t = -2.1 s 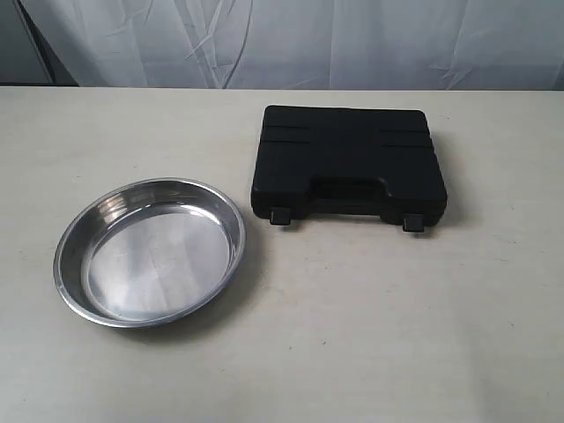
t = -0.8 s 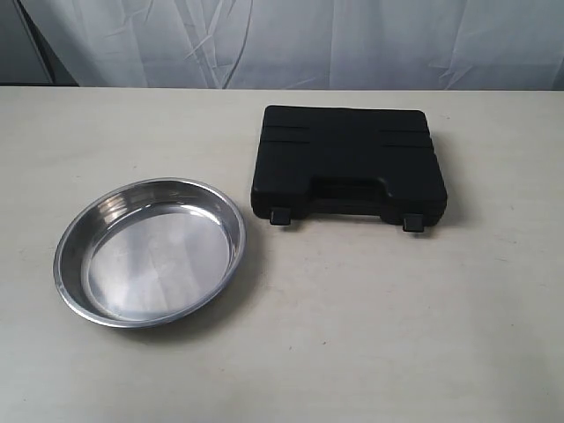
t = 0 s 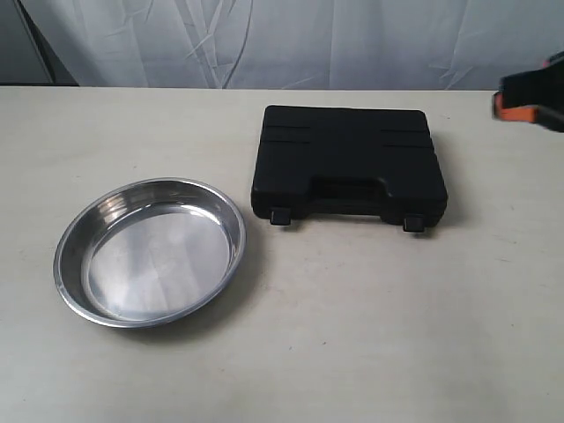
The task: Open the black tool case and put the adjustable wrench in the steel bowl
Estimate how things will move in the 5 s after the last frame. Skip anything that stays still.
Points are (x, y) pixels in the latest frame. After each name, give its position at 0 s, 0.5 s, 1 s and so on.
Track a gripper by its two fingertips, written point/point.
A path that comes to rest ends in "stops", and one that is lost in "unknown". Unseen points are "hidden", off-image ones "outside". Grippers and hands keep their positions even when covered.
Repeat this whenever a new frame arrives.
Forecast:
black tool case: (349, 166) (349, 166) (349, 166) (348, 165) (348, 165) (348, 164) (357, 182) (363, 204) (362, 216) stops
round steel bowl: (150, 252) (150, 252) (150, 252) (150, 252) (150, 252) (150, 252) (150, 252) (138, 256) (116, 264) (111, 265) (111, 265)
robot's right gripper: (508, 93)/(508, 93) (341, 210)/(361, 185) (354, 205)/(368, 186) (350, 207)/(363, 188) (340, 219)/(360, 191) (342, 210)/(353, 194) (335, 208)/(345, 197) (330, 164)/(340, 156) (417, 99)/(417, 99) (347, 186)/(356, 181) (302, 273)/(327, 252)

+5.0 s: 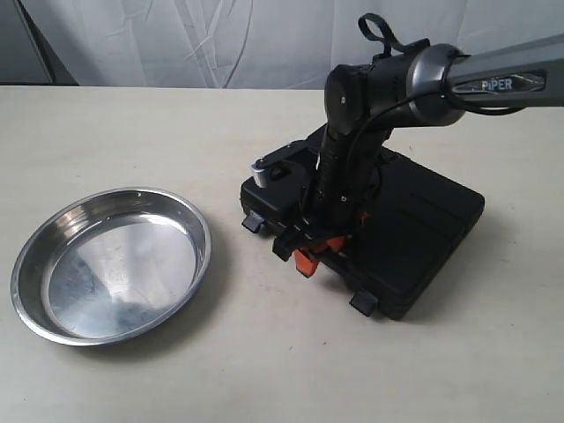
black tool case: (362, 219) (362, 219) (363, 211) (360, 222) (360, 221) (368, 208) (408, 184) (384, 201) (398, 189) (398, 196) (399, 199)
black-handled adjustable wrench: hidden hidden hidden hidden hidden (355, 226) (341, 213) (290, 226) (309, 208) stops
robot's right gripper: (302, 273)/(327, 252) (317, 263)/(326, 255) (315, 243)/(325, 235) (310, 258)/(320, 250) (310, 242)/(320, 234) (396, 110)/(408, 103) (521, 104)/(535, 98) (510, 150)/(523, 145) (535, 141)/(549, 136) (518, 142)/(557, 128) (353, 151)/(391, 147)

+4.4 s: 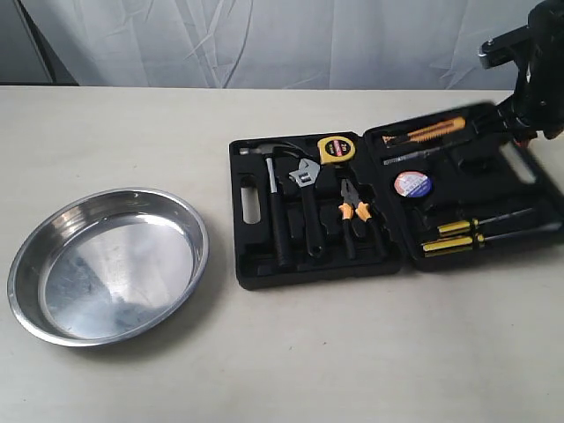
black tool case: (398, 196) (399, 198) (399, 201) (398, 201) (393, 195) (387, 185) (391, 179) stops
black-handled adjustable wrench: (308, 207) (308, 207) (308, 207) (308, 206) (306, 201) (315, 193) (317, 175) (251, 136) (157, 205) (129, 256) (129, 259)
robot's right gripper: (525, 141)/(552, 131) (404, 140)/(443, 137) (276, 183)/(312, 175) (289, 210)/(322, 203) (294, 203)/(312, 199) (298, 184)/(315, 179) (318, 176)/(333, 168) (189, 183)/(205, 172) (109, 249)/(122, 232) (109, 262)/(122, 246) (109, 265)/(122, 250)

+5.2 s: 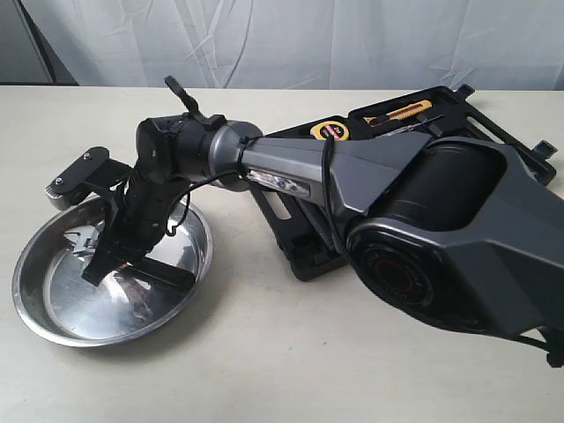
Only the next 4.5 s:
robot's right gripper: (109, 265)/(122, 250) (103, 255)/(114, 242) (135, 186)/(135, 186) (258, 196)/(258, 196) (367, 168)/(367, 168) (446, 136)/(446, 136) outside outside stops

